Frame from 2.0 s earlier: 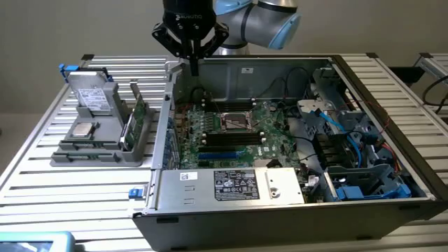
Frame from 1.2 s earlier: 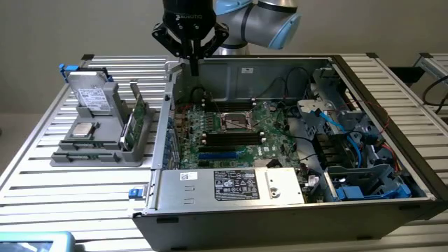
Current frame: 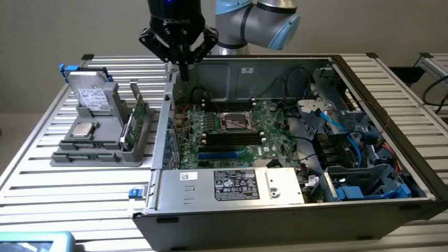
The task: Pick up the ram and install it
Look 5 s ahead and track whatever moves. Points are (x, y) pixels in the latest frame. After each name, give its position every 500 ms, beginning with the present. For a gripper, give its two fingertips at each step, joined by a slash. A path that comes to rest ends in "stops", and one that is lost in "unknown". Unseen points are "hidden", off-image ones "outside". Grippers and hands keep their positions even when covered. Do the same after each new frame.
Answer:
gripper: (186, 79)/(186, 79) (175, 81)/(174, 81) (163, 82)/(162, 82) (150, 84)/(150, 84) (139, 86)/(138, 86) (127, 88)/(127, 88) (116, 91)/(115, 91) (104, 94)/(104, 94) (94, 97)/(93, 97) (85, 100)/(85, 100) (78, 102)/(77, 102)

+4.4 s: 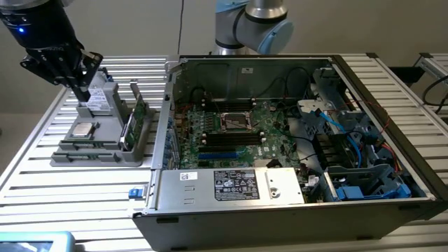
gripper: (87, 99)/(86, 99) (79, 102)/(79, 102) (73, 104)/(72, 104) (66, 105)/(66, 105) (63, 107)/(62, 107) stops

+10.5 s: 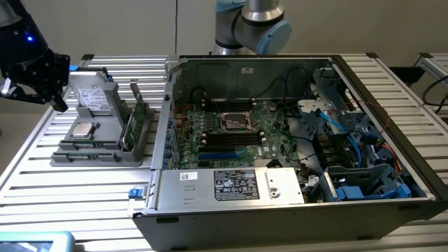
gripper: (62, 110)/(62, 110) (63, 110)/(63, 110) (64, 110)/(64, 110) (65, 110)/(65, 110) (65, 110)/(65, 110) (65, 110)/(65, 110) (65, 109)/(64, 111) (68, 107)/(63, 115) (69, 110)/(64, 119) (70, 112)/(64, 122) (70, 114)/(64, 124)

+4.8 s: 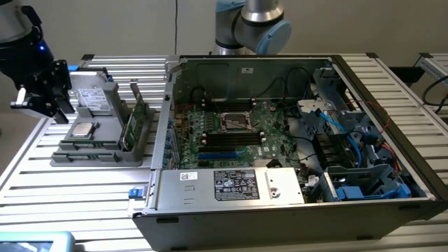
gripper: (69, 113)/(64, 123) (71, 116)/(66, 126) (73, 119)/(68, 129) (75, 123)/(69, 133) (76, 127)/(71, 137) (80, 130)/(74, 140) (82, 134)/(77, 144) (84, 137)/(79, 146) (86, 139)/(82, 149) (88, 142)/(83, 152) (89, 144)/(85, 154)

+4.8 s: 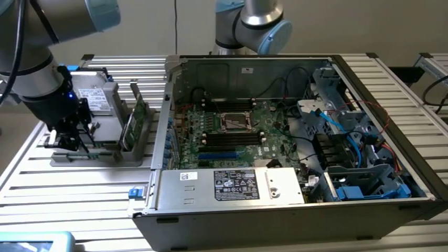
green RAM stick: (87, 157) (87, 157) (87, 157) (87, 157) (87, 157) (87, 157) (86, 156) (84, 153) (80, 147) (75, 141) (69, 133)
gripper: (89, 143)/(84, 153) (90, 146)/(86, 155) (91, 147)/(87, 157) (92, 148)/(88, 158) (92, 149)/(88, 159) (93, 150)/(89, 160) (92, 154)/(91, 158) (89, 151)/(89, 152) (85, 145)/(85, 146) (81, 139)/(81, 140) (77, 132)/(76, 133)

